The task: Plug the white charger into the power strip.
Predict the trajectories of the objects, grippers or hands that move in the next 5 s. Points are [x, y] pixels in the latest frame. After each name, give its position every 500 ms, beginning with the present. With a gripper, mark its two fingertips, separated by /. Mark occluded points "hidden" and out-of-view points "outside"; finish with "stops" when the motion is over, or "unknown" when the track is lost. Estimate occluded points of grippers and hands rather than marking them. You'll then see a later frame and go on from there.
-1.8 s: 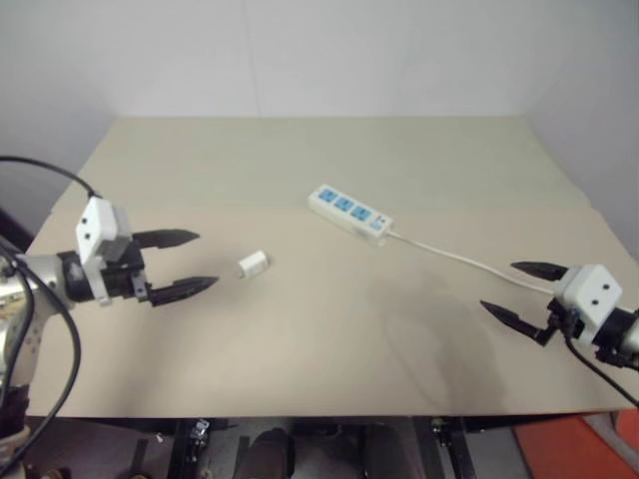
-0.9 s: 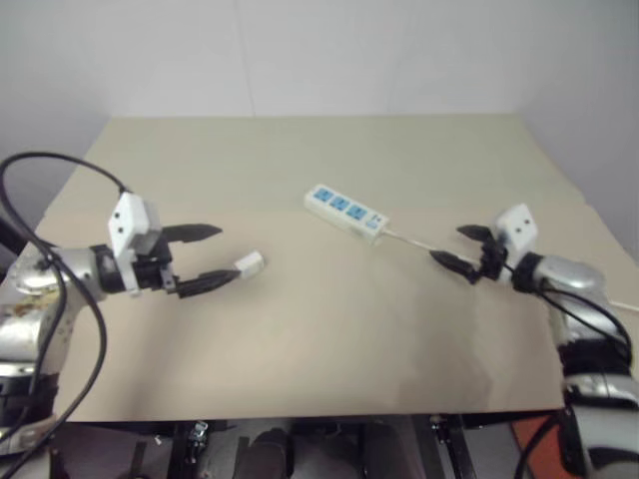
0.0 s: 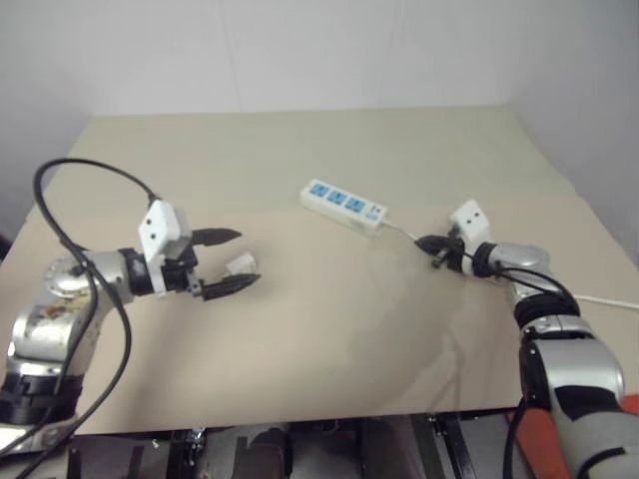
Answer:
white power strip with blue sockets: [343, 208] [368, 232] [384, 252] [384, 252] [386, 258] [390, 271] [394, 285] [346, 313] [305, 324] [298, 324] [297, 322]
left gripper: [243, 234]/[262, 275] [236, 241]/[255, 281] [237, 241]/[254, 282] [237, 246]/[253, 287] [237, 244]/[254, 284] [237, 233]/[257, 272] [237, 222]/[260, 261] [251, 213]/[272, 247] [247, 231]/[279, 257] [231, 250]/[273, 270] [229, 257]/[263, 271]
right gripper: [416, 239]/[413, 242] [441, 279]/[438, 283] [462, 301]/[443, 321] [436, 271]/[410, 289] [423, 264]/[395, 282] [428, 275]/[402, 297] [433, 286]/[409, 312] [387, 300]/[375, 336] [346, 306]/[337, 344] [338, 308]/[328, 345] [338, 307]/[327, 344]

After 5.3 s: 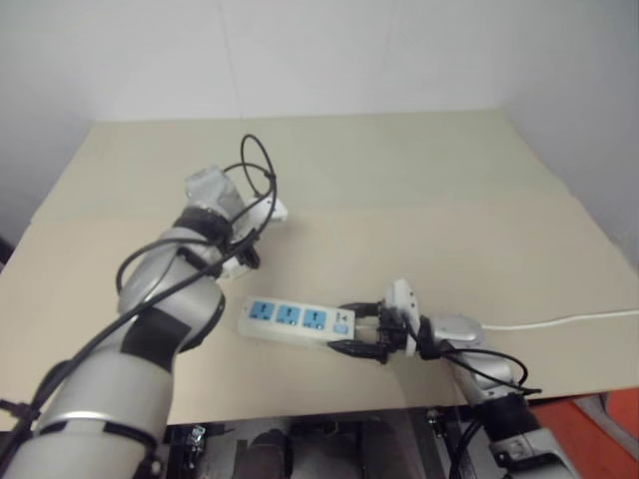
white charger: [237, 264] [252, 213] [309, 249] [312, 284] [316, 301] [316, 309] [317, 316] [317, 319] [318, 322] stops
left gripper: [233, 256]/[257, 267] [265, 220]/[287, 223] [323, 224]/[327, 237] [326, 260]/[326, 278] [332, 281]/[332, 299] [332, 289]/[331, 307] [332, 296]/[331, 313] [333, 300]/[331, 317] [334, 304]/[332, 320] [332, 307]/[330, 327] [323, 302]/[320, 334]
right gripper: [337, 306]/[326, 343] [337, 306]/[326, 343] [342, 308]/[330, 345] [342, 309]/[330, 347] [342, 311]/[333, 350] [342, 311]/[333, 351] [342, 312]/[333, 351] stops

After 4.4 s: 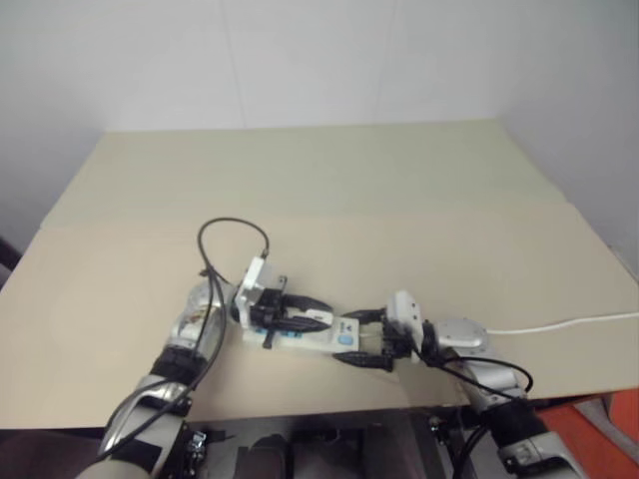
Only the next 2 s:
left gripper: [333, 308]/[332, 325] [325, 303]/[322, 333] [316, 298]/[312, 340] [282, 274]/[280, 319] [207, 273]/[209, 320]
right gripper: [339, 315]/[332, 355] [339, 316]/[332, 356] [339, 316]/[332, 356] [353, 315]/[349, 358] [426, 314]/[426, 364]

